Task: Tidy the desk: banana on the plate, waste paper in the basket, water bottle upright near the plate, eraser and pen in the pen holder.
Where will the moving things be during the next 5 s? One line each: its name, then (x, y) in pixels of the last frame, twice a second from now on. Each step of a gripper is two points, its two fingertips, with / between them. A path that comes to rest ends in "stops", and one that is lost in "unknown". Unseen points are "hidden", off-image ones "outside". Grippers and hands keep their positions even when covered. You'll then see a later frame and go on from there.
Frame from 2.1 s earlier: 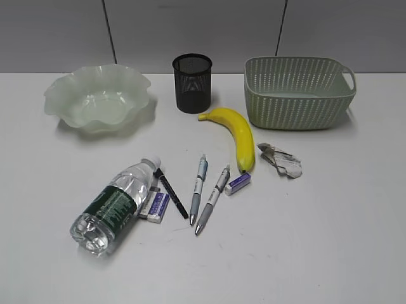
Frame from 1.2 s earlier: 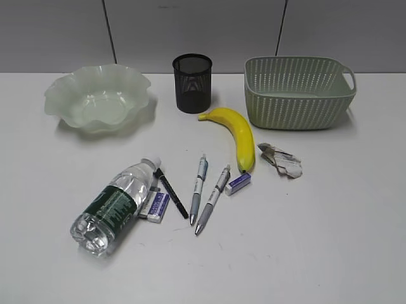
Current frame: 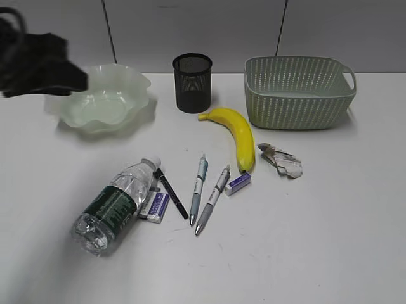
yellow banana: (237, 132) (237, 132) (237, 132) (236, 131) (235, 129) (218, 90) (182, 34) (97, 45) (104, 93) (107, 95) (110, 98)
robot's left gripper: (63, 88)/(77, 85) (202, 96)/(224, 90) (227, 127)/(249, 123) (228, 138)/(255, 137) (233, 134)/(249, 134) (215, 107)/(233, 109) (170, 22)/(189, 25) (89, 48)/(106, 48) (99, 94)/(120, 90) (76, 45)/(104, 39) outside

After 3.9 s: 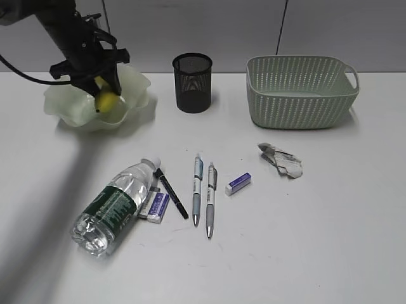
crumpled waste paper: (282, 161) (282, 161) (282, 161) (282, 161) (282, 161) (282, 161) (282, 161) (281, 161) (280, 156) (290, 105) (297, 62)
robot's left gripper: (100, 95)/(117, 91) (83, 61)/(111, 56) outside outside outside stops
robot's right gripper: outside outside outside outside outside outside (323, 102)/(347, 83) (264, 153)/(284, 137) (270, 163)/(273, 161) (271, 76)/(273, 75) (293, 50)/(296, 49)

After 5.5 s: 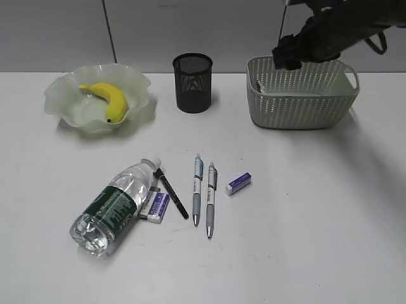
water bottle with green label: (115, 206) (115, 206) (115, 206) (115, 206) (115, 206) (115, 206) (115, 206) (111, 206) (104, 197) (91, 173) (81, 149)
robot's left gripper: outside outside outside outside outside (56, 146)/(81, 150) (121, 158)/(149, 170) (116, 172)/(145, 185) (115, 177)/(139, 187) (102, 130)/(127, 138) (73, 114)/(100, 120)
robot's right gripper: (279, 62)/(304, 55) (338, 36)/(371, 30) outside outside stops

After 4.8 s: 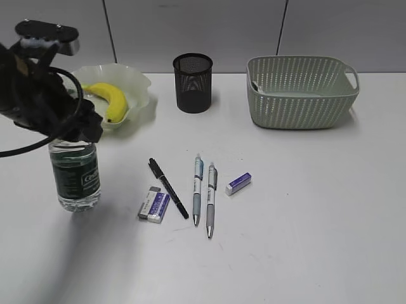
water bottle with green label: (74, 160) (92, 133) (97, 143) (98, 147) stops
light blue and white pen: (197, 189) (197, 189) (197, 189) (197, 189) (197, 189) (197, 189) (197, 189) (197, 189) (197, 189) (197, 189) (189, 192)
robot's left gripper: (69, 126)/(96, 133) (83, 101)/(108, 108) (92, 120)/(116, 129) (78, 104)/(111, 115) outside/(27, 116) outside outside stops
robot's right gripper: outside outside outside outside outside outside outside outside (231, 146)/(265, 139) (203, 187)/(232, 182) (204, 201)/(224, 198)

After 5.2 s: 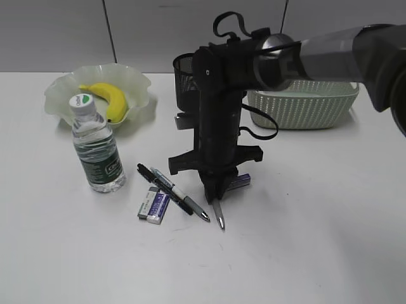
grey and white pen: (213, 193) (201, 76) (187, 11) (194, 43) (192, 72) stops
robot's left gripper: outside outside outside outside outside outside outside outside outside outside (121, 164)/(150, 148)
robot's right gripper: (208, 197)/(214, 196) (199, 78)/(206, 77) outside (190, 41)/(195, 40) (183, 45)/(198, 41) (249, 23)/(269, 16) outside outside outside stops

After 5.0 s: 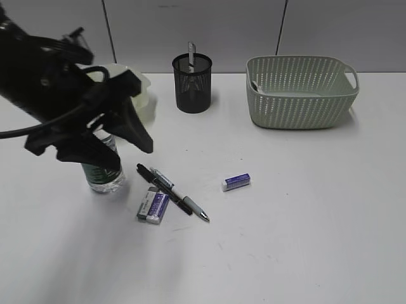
robot's left gripper: (114, 162)/(143, 146) (169, 188)/(195, 170) (164, 211)/(186, 192) (176, 213)/(192, 199) (180, 208)/(195, 197) (193, 182)/(209, 174) (171, 197)/(187, 188) (172, 212)/(187, 202) (169, 209)/(183, 200) (168, 204)/(180, 195) (181, 196)/(192, 187)

